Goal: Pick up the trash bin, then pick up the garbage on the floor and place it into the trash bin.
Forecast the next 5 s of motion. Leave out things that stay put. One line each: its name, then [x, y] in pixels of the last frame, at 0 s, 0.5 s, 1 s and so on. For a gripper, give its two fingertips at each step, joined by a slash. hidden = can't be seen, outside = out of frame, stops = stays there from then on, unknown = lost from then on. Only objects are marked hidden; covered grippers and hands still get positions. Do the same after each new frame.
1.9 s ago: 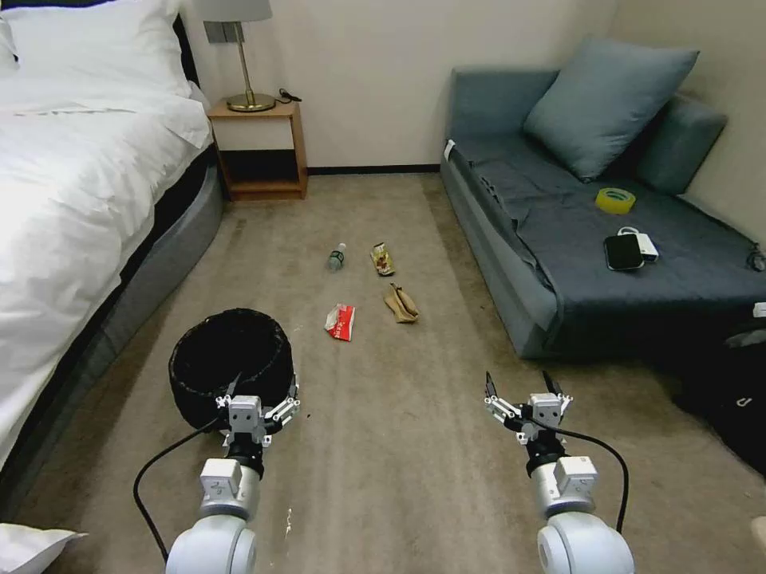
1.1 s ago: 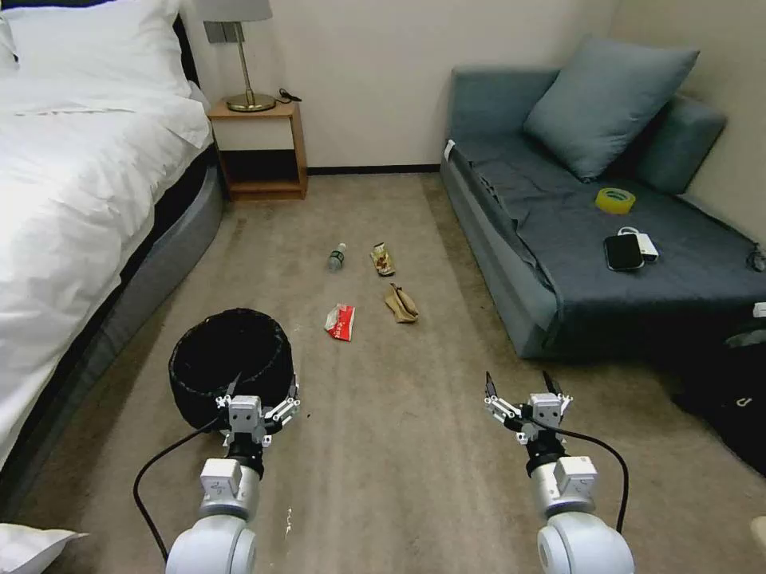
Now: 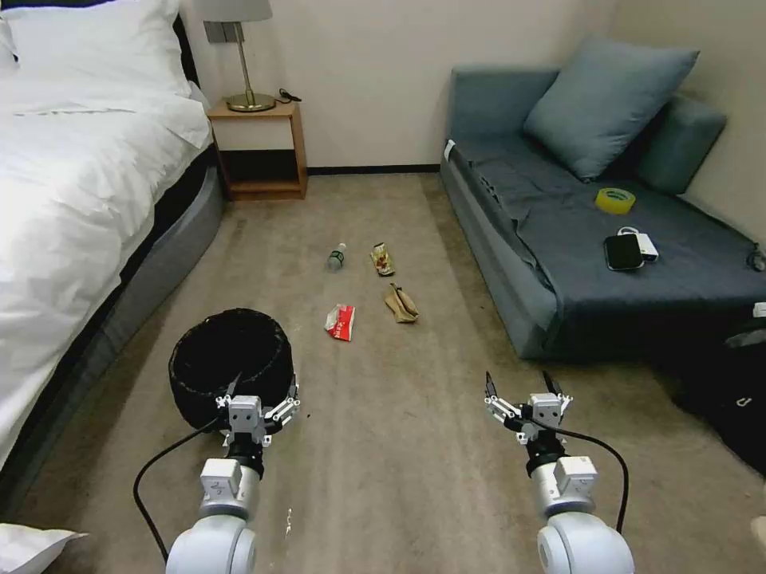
robot's left gripper: [241, 379]/[295, 381] [241, 379]/[295, 381] [241, 379]/[295, 381] [241, 379]/[295, 381] [192, 364]/[255, 352] [129, 390]/[187, 368] [142, 372]/[192, 351] [155, 387]/[201, 366] [163, 390]/[197, 372] [179, 390]/[188, 385] [178, 384]/[179, 384]
robot's right gripper: [544, 376]/[489, 377] [544, 376]/[489, 377] [544, 376]/[489, 377] [544, 376]/[489, 377] [606, 333]/[539, 321] [602, 330]/[537, 319] [606, 332]/[541, 321] [607, 334]/[543, 322] [607, 334]/[543, 322] [610, 334]/[545, 322] [610, 327]/[546, 315]

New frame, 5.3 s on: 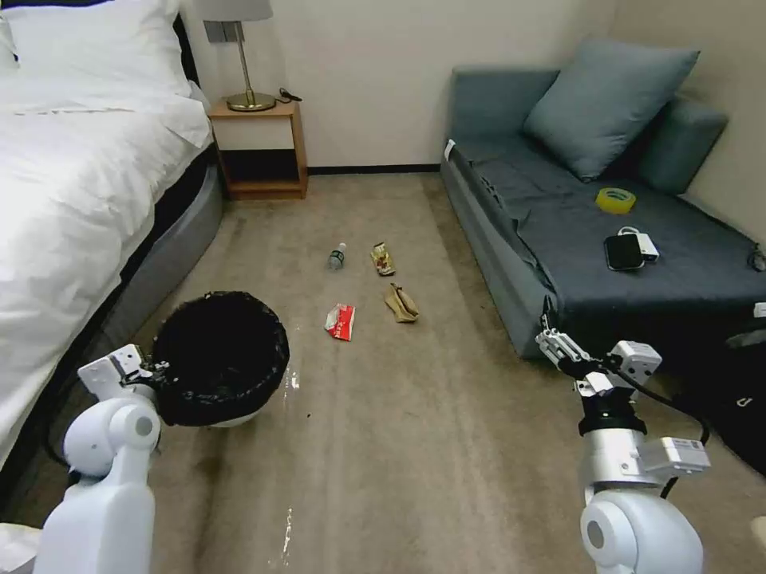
trash bin with black liner: [221, 360] [206, 371] [199, 375] [191, 368] [189, 369] [188, 370] [186, 370] [184, 375] [182, 382] [180, 389] [176, 390]
crumpled brown paper bag: [401, 305] [401, 306] [402, 318] [404, 343] [407, 376] [410, 410] [412, 443] [413, 450] stops
red and white wrapper: [341, 322] [341, 324] [339, 337] [336, 364] [332, 399] [328, 437] [324, 474] stops
yellow snack wrapper: [382, 260] [382, 261] [382, 270] [383, 288] [384, 310] [384, 333] [384, 354] stops
robot's left gripper: [160, 366]/[161, 365] [137, 380]/[139, 379] [132, 381]/[134, 380] [122, 376]/[123, 376] [122, 376]/[124, 375] [122, 376]/[123, 376] [119, 377]/[121, 377] [120, 379]/[122, 378] [121, 388]/[122, 387] [113, 399]/[114, 398] [106, 400]/[108, 400]
robot's right gripper: [612, 313]/[548, 302] [600, 308]/[538, 301] [594, 308]/[533, 303] [587, 310]/[526, 306] [584, 312]/[523, 308] [579, 312]/[519, 308] [547, 308]/[490, 308] [444, 350]/[401, 353] [442, 398]/[407, 414] [422, 418]/[390, 437] [422, 424]/[391, 444]

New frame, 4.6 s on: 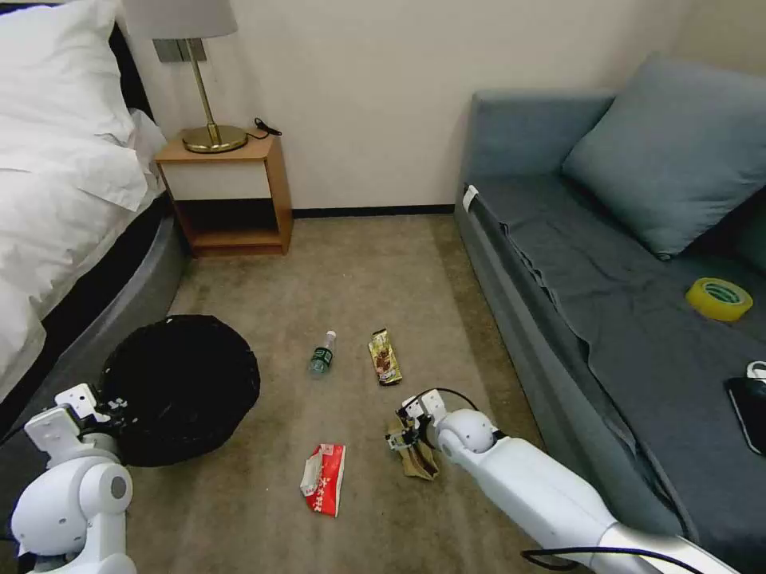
trash bin with black liner: [180, 390] [175, 390] [178, 389] [178, 389] [192, 392] [207, 395] [214, 396] [215, 396] [198, 392] [179, 388] [173, 391]
crumpled brown paper bag: [413, 450] [413, 450] [414, 445] [418, 444] [325, 416] [232, 389] [215, 390] [227, 408] [218, 418] [199, 417] [194, 419]
robot's left gripper: [111, 401]/[112, 400] [107, 400]/[108, 399] [110, 398]/[111, 398] [111, 399]/[112, 398] [123, 400]/[124, 399] [147, 402]/[148, 401] [151, 402]/[152, 401] [154, 401]/[156, 401] [136, 400]/[138, 400] [106, 399]/[108, 398] [105, 401]/[106, 401]
robot's right gripper: [420, 420]/[388, 439] [422, 426]/[393, 444] [416, 434]/[403, 442] [412, 437]/[412, 437] [370, 352]/[370, 353] [209, 364]/[208, 364] [217, 378]/[206, 385] [234, 367]/[195, 391] [288, 274]/[235, 291] [347, 390]/[303, 406] [349, 446]/[307, 464]

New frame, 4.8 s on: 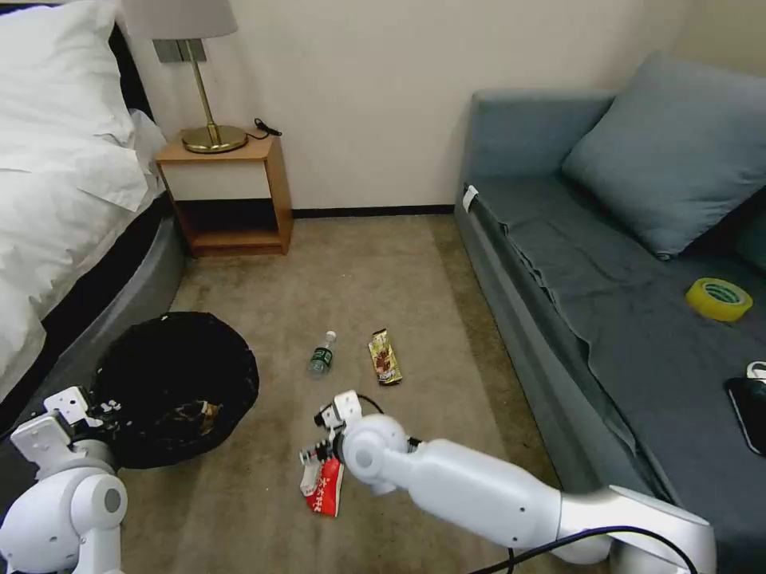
trash bin with black liner: [175, 390] [171, 394] [167, 398] [164, 401] [162, 403] [164, 402] [180, 402] [195, 402] [205, 401] stops
crumpled brown paper bag: [195, 417] [192, 421] [189, 425] [187, 428] [184, 429] [187, 428] [200, 428] [213, 428] [222, 428] stops
red and white wrapper: [323, 480] [323, 480] [323, 480] [323, 480] [328, 477] [328, 471] [279, 427] [230, 383] [202, 373] [206, 416] [203, 431]
robot's left gripper: [105, 401]/[106, 400] [104, 405]/[105, 404] [98, 410]/[100, 409] [89, 413]/[91, 412] [87, 415]/[89, 414] [89, 414]/[91, 413] [93, 414]/[95, 413] [127, 412]/[129, 411] [145, 408]/[146, 407] [142, 406]/[144, 406] [135, 402]/[136, 402]
robot's right gripper: [348, 434]/[305, 453] [352, 446]/[312, 462] [348, 461]/[308, 479] [346, 465]/[318, 478] [334, 471]/[326, 475] [330, 469]/[329, 469] [336, 426]/[336, 426] [262, 316]/[262, 316] [205, 373]/[204, 373] [228, 359]/[200, 371] [404, 232]/[356, 257]

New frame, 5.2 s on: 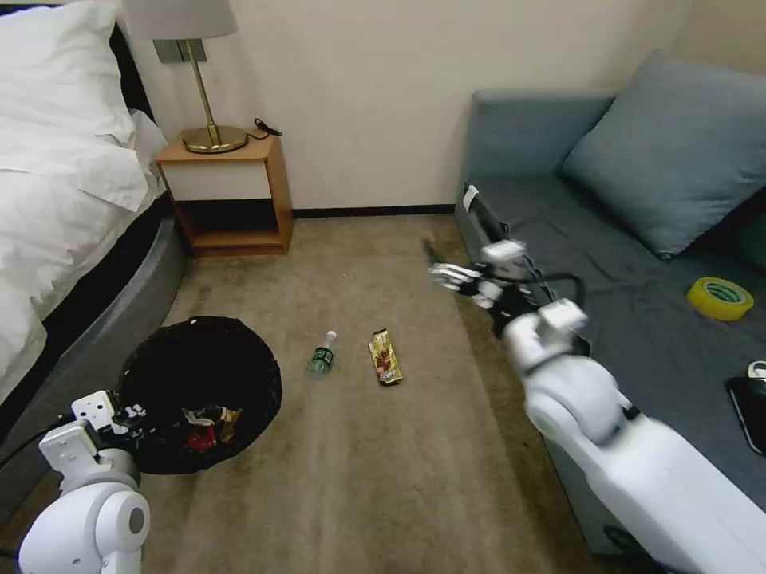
trash bin with black liner: [199, 395] [193, 393] [191, 393] [189, 392] [187, 392] [185, 394] [182, 395] [181, 397] [174, 401] stops
crumpled brown paper bag: [219, 422] [215, 421] [214, 420] [214, 418] [212, 419] [210, 421] [207, 421] [205, 424] [199, 427] stops
red and white wrapper: [200, 431] [197, 429] [196, 428] [194, 427] [192, 428] [190, 430] [188, 430] [186, 432] [179, 436] stops
yellow snack wrapper: [384, 358] [384, 358] [385, 386] [386, 414] [387, 430] stops
robot's left gripper: [129, 402]/[131, 402] [122, 402]/[124, 402] [118, 402]/[119, 401] [111, 404]/[112, 403] [117, 402]/[118, 401] [115, 405]/[117, 404] [114, 404]/[116, 403] [111, 407]/[112, 406] [104, 411]/[106, 410] stops
robot's right gripper: [487, 224]/[430, 242] [535, 297]/[471, 302] [512, 315]/[450, 321] [506, 314]/[444, 321] [498, 312]/[439, 320] [480, 307]/[427, 316] [437, 355]/[395, 361] [410, 384]/[374, 392] [413, 405]/[379, 416] [417, 420]/[383, 433] [417, 427]/[384, 441]

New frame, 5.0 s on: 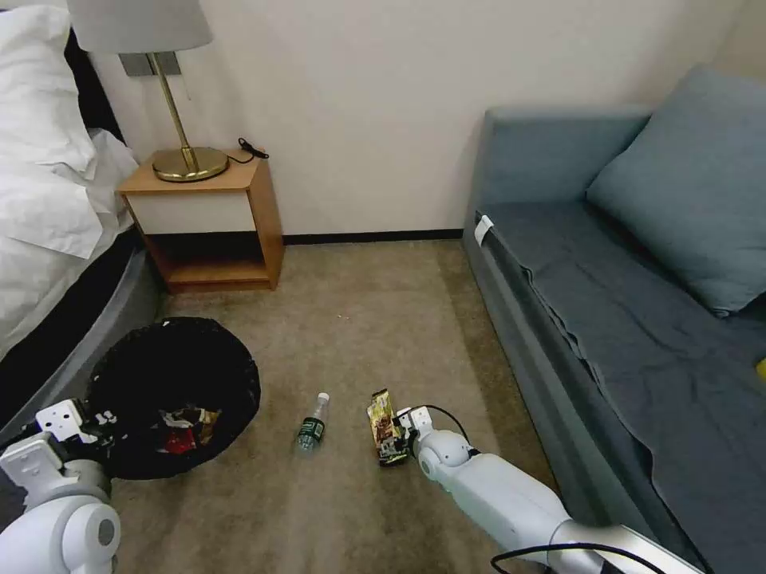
trash bin with black liner: [174, 398] [176, 396] [181, 395] [185, 395] [189, 395] [206, 398] [209, 395] [214, 392] [208, 391] [202, 389] [196, 386]
crumpled brown paper bag: [199, 423] [201, 422] [205, 422] [208, 421] [213, 422] [227, 426] [230, 425] [233, 421] [230, 419] [226, 416] [221, 414]
red and white wrapper: [178, 433] [181, 431] [185, 431] [188, 430] [193, 431] [207, 433] [212, 431] [214, 428] [209, 427] [204, 425] [199, 423]
yellow snack wrapper: [387, 428] [386, 428] [386, 425] [385, 423] [379, 409] [334, 303] [220, 352] [211, 396] [210, 401] [208, 403] [203, 401]
robot's left gripper: [100, 408]/[102, 407] [105, 405]/[106, 404] [110, 405]/[111, 404] [115, 404]/[116, 403] [120, 404]/[121, 403] [131, 403]/[133, 403] [146, 402]/[147, 401] [148, 400]/[150, 400] [146, 400]/[147, 399] [134, 397]/[136, 396] [127, 396]/[129, 395]
robot's right gripper: [417, 427]/[384, 441] [414, 429]/[382, 444] [408, 431]/[385, 442] [399, 435]/[394, 437] [390, 428]/[390, 428] [387, 355]/[387, 355] [234, 375]/[234, 376] [233, 393]/[216, 401] [272, 346]/[225, 364] [425, 252]/[370, 268] [504, 298]/[441, 305]

